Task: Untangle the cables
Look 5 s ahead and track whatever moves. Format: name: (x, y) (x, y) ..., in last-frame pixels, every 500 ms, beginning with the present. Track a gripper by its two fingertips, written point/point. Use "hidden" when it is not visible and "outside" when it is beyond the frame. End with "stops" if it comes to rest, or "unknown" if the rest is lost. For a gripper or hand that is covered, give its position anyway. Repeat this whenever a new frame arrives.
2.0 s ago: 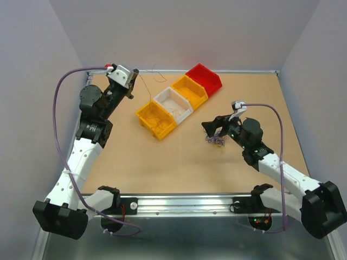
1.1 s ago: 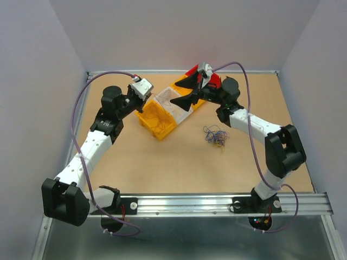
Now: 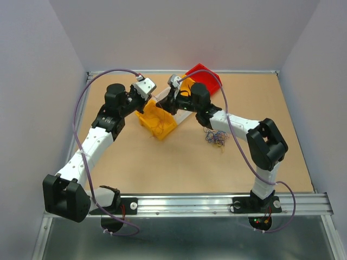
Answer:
thin orange wire: (157, 118) (156, 118) (153, 120) (152, 119) (152, 117) (152, 117) (152, 117) (154, 120) (154, 124) stops
robot's left gripper: (151, 96)/(151, 96) (147, 94)/(147, 94) (144, 96)/(144, 96) (141, 94)/(141, 94) (137, 92)/(137, 92) (137, 93)/(137, 93) (143, 95)/(143, 95) (144, 96)/(144, 96) (147, 109)/(147, 109) (150, 112)/(150, 112) (145, 111)/(149, 114)
robot's right gripper: (155, 106)/(155, 106) (155, 108)/(155, 108) (148, 118)/(148, 118) (144, 119)/(144, 118) (149, 121)/(153, 117) (156, 117)/(156, 117) (160, 120)/(162, 118) (184, 100)/(185, 100) (177, 105)/(180, 104) (163, 123)/(167, 115) (161, 125)/(166, 118)

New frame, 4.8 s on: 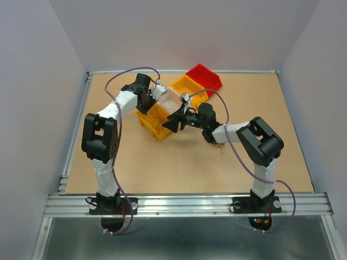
thin orange wire: (154, 126) (154, 126) (154, 126) (154, 124) (155, 123) (155, 123) (156, 121) (157, 119) (157, 121) stops
robot's left gripper: (147, 112)/(147, 113) (145, 107)/(150, 112) (145, 97)/(153, 104) (142, 93)/(152, 100) stops
robot's right gripper: (162, 125)/(166, 118) (158, 130)/(164, 120) (148, 134)/(160, 126) (142, 141)/(156, 137) (141, 137)/(148, 135) (142, 133)/(142, 133) (147, 123)/(147, 123) (152, 111)/(152, 111) (150, 118)/(150, 118) (150, 117)/(153, 116) (155, 125)/(162, 123)

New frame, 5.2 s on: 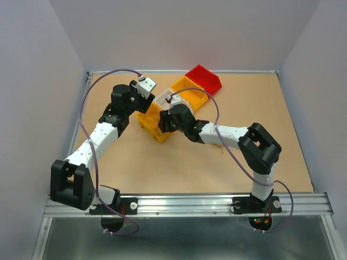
multicoloured wire tangle: (216, 138) hidden (212, 139) (195, 139) (192, 140) (197, 139) (202, 137) (191, 142) (187, 139) (191, 128) (217, 122)
dark purple wire: hidden hidden (210, 138) (191, 137) (188, 139) (189, 137) (191, 135) (184, 139) (179, 123) (177, 93) (168, 79)
robot's left gripper: (140, 92)/(151, 100) (143, 95)/(154, 104) (147, 96)/(158, 107) (172, 115)/(176, 132) (180, 124)/(179, 144) (181, 142)/(181, 142) (179, 139)/(179, 139) (178, 139)/(178, 139) (179, 133)/(179, 133) (172, 64)/(172, 64) (137, 42)/(137, 42)
robot's right gripper: (158, 125)/(167, 122) (192, 119)/(207, 119) (212, 138)/(212, 138) (192, 133)/(192, 133) (188, 136)/(188, 136) (188, 138)/(188, 138) (211, 124)/(213, 124) (217, 124)/(233, 123) (176, 151)/(183, 139) (182, 124)/(182, 124) (235, 112)/(236, 112)

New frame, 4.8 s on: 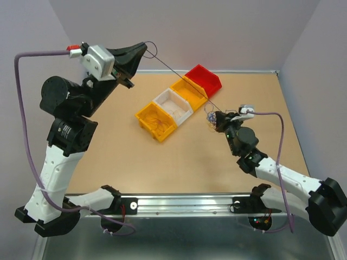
yellow bin with orange wires: (156, 122) (156, 122) (156, 122) (156, 122) (156, 122) (156, 122) (150, 124) (138, 129) (130, 133) stops
white bin: (173, 107) (173, 107) (173, 107) (173, 107) (173, 107) (173, 107) (168, 109) (158, 116) (151, 122) stops
yellow bin: (189, 93) (189, 93) (189, 93) (189, 93) (189, 93) (189, 93) (186, 95) (178, 105) (173, 112) stops
red bin: (204, 81) (204, 81) (204, 81) (204, 81) (204, 81) (204, 81) (202, 83) (197, 93) (194, 102) stops
thin orange wire: (157, 124) (157, 124) (157, 124) (157, 124) (157, 124) (157, 124) (151, 125) (138, 130) (129, 134) stops
multicoloured wire tangle: (213, 118) (224, 128) (232, 134) stops
dark purple wire: (177, 75) (154, 85) (156, 96) (175, 78) (185, 77) (179, 67) (166, 54) (162, 59) (159, 66) (139, 66) (123, 64)
robot's left gripper: (147, 42)/(147, 42) (134, 44)/(134, 44) (154, 63)/(154, 63) (178, 51)/(178, 51) (194, 39)/(194, 39) (185, 33)/(185, 33) outside (155, 13)/(155, 13) (145, 25)/(145, 25) (122, 23)/(122, 23) (102, 22)/(102, 22)
robot's right gripper: (218, 111)/(218, 111) (248, 118)/(254, 123) (232, 117)/(247, 120) (209, 121)/(224, 118) (193, 107)/(208, 104) (184, 103)/(197, 99) (176, 108)/(186, 102) (161, 128)/(170, 120) (164, 124)/(170, 120) (166, 121)/(168, 120) (164, 120)/(164, 120)

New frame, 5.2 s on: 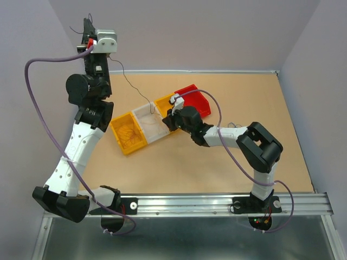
dark purple wire: (117, 63) (102, 60) (69, 52) (43, 54) (84, 80) (58, 100) (76, 109) (118, 113) (132, 118) (155, 132) (155, 132)
robot's left gripper: (87, 18)/(87, 18) (59, 11)/(59, 11) (31, 5)/(31, 5) (35, 22)/(35, 22) (47, 54)/(47, 54) (29, 60)/(29, 60) (54, 76)/(54, 76) (94, 78)/(94, 78) (118, 89)/(118, 89) (142, 100)/(142, 100) (151, 112)/(151, 112)
robot's right gripper: (163, 119)/(163, 119) (168, 115)/(168, 115) (174, 111)/(174, 111) (179, 112)/(179, 112) (155, 117)/(155, 117) (152, 124)/(152, 124) (151, 120)/(151, 120) (146, 117)/(152, 114) (144, 113)/(155, 106) (172, 119)/(189, 109) (168, 144)/(177, 128)

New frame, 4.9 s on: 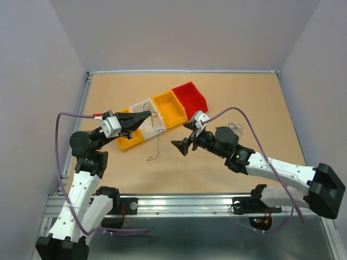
dark purple wire: (154, 131) (162, 133) (173, 129) (174, 111) (175, 100) (173, 107) (172, 109) (171, 111) (171, 115) (173, 119) (173, 120)
robot's left gripper: (150, 112)/(150, 112) (152, 114)/(152, 114) (159, 108)/(159, 108) (170, 104)/(170, 104) (168, 99)/(168, 99) (167, 103)/(170, 106) (162, 102)/(168, 108) (148, 89)/(158, 96) (147, 90)/(158, 97) (139, 90)/(155, 99) (139, 88)/(155, 97)
robot's right gripper: (170, 141)/(181, 126) (165, 137)/(166, 136) (176, 121)/(176, 121) (182, 85)/(182, 85) (176, 87)/(176, 87) (171, 97)/(171, 97) (169, 102)/(169, 102) (163, 108)/(163, 108) (163, 112)/(164, 112) (161, 103)/(167, 100) (167, 110)/(177, 106)

